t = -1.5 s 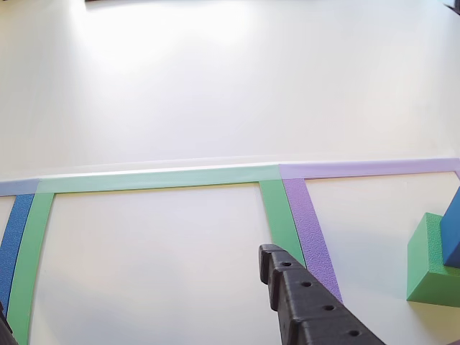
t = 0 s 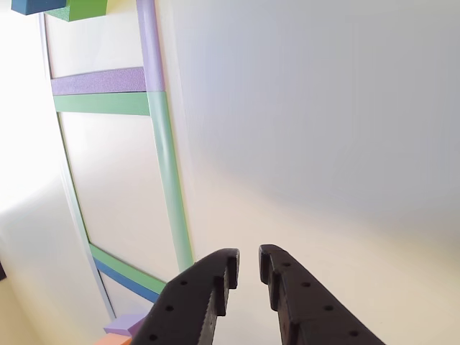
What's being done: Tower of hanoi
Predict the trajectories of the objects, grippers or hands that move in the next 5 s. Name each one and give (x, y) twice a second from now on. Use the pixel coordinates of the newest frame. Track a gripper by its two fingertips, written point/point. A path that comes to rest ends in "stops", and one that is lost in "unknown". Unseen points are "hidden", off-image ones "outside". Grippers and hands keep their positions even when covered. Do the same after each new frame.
blue cube: (37, 3) (37, 3) (37, 3) (36, 2) (57, 2) (166, 30) (226, 146) (259, 235) (187, 220) (141, 213) (139, 226)
green cube: (78, 5) (78, 5) (78, 5) (77, 4) (97, 5) (194, 41) (236, 157) (256, 247) (186, 230) (142, 224) (141, 243)
black gripper: (234, 251)/(264, 247) (234, 251)/(264, 247) (234, 251)/(264, 247) (234, 251)/(264, 247) (234, 251)/(264, 247) (234, 251)/(264, 247) (234, 251)/(264, 247) (234, 251)/(264, 247) (213, 250)/(264, 247) (121, 250)/(264, 247) (80, 257)/(264, 247)

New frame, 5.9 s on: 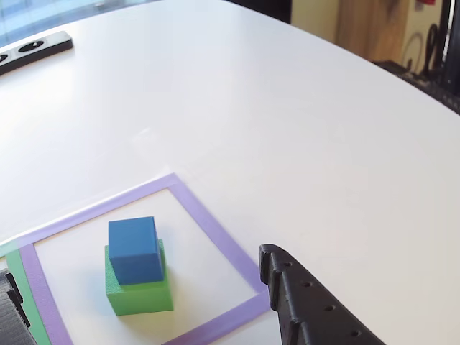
blue cube: (136, 250) (141, 264) (146, 277) (144, 289) (163, 287) (167, 282) (204, 273) (224, 272) stops
green cube: (138, 277) (142, 292) (147, 307) (146, 321) (162, 321) (167, 318) (181, 308) (190, 307) (209, 283) (236, 188) (265, 96)
black gripper: (7, 271)/(264, 247) (5, 273)/(264, 247) (2, 275)/(264, 247) (5, 274)/(264, 247) (53, 259)/(264, 247) (110, 250)/(264, 247) (161, 247)/(265, 247) (183, 248)/(267, 247) stops

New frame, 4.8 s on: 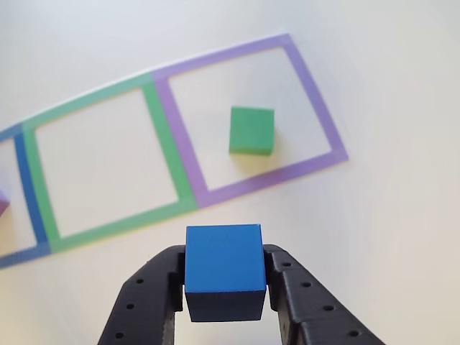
blue cube: (225, 272) (225, 272) (225, 272) (225, 272) (225, 272) (225, 273) (212, 297) (159, 310) (53, 186) (29, 205) hidden
green cube: (252, 130) (288, 82) (335, 181) (402, 270) (444, 258) (456, 267) (430, 290) (336, 291) (174, 128) (136, 135) (123, 178)
black gripper: (183, 248)/(267, 247) (183, 248)/(267, 247) (183, 248)/(267, 247) (183, 248)/(267, 247) (183, 248)/(267, 247) (140, 250)/(267, 247) (106, 252)/(266, 247) (182, 249)/(264, 247) (204, 251)/(264, 247) (89, 255)/(264, 247) (42, 270)/(264, 247)

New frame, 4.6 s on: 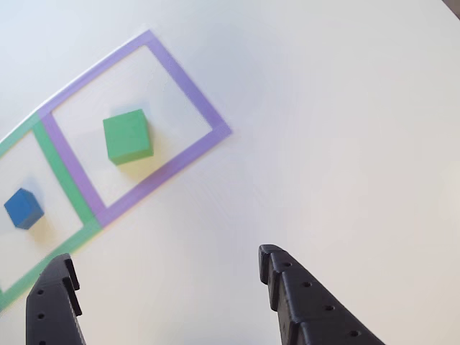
blue cube: (24, 208) hidden hidden hidden hidden hidden hidden hidden hidden hidden (29, 336)
green cube: (128, 137) (122, 189) (116, 240) (117, 267) (131, 280) (157, 275) (175, 267) (196, 267) (209, 267) stops
black gripper: (65, 255)/(264, 247) (36, 273)/(264, 247) (6, 292)/(264, 247) (0, 295)/(264, 247) (0, 295)/(264, 247) (11, 280)/(264, 247) (46, 260)/(264, 247) (117, 251)/(265, 247) (150, 248)/(267, 247) stops

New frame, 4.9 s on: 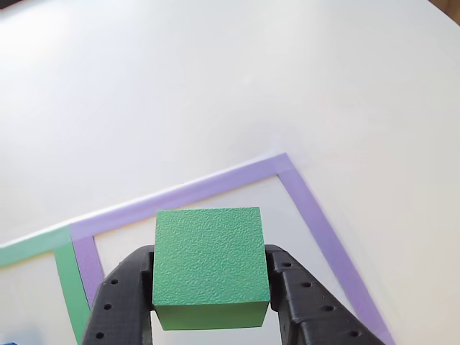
blue cube: (9, 344) (111, 302) (213, 260) (315, 218) (367, 323) (398, 343) (423, 343) hidden hidden hidden hidden

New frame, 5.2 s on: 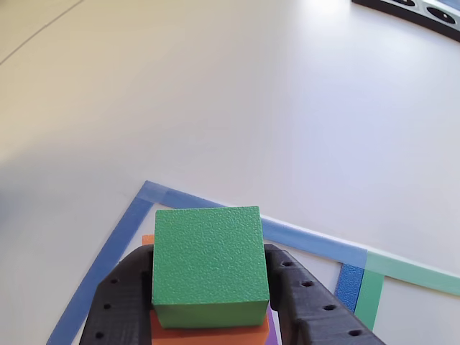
blue cube: hidden hidden hidden hidden (200, 207) (144, 223) (88, 238) (102, 260) (115, 282) (116, 264) (156, 269)
green cube: (210, 267) (209, 271) (168, 302) (105, 266) (46, 183) hidden hidden hidden hidden hidden hidden
black gripper: (151, 247)/(267, 247) (65, 255)/(266, 247) (155, 252)/(265, 247) (217, 250)/(264, 247) (195, 253)/(264, 247) (114, 258)/(264, 247) (34, 262)/(264, 247) (17, 277)/(264, 247) (0, 291)/(264, 247) (0, 291)/(264, 247) (0, 277)/(264, 247)

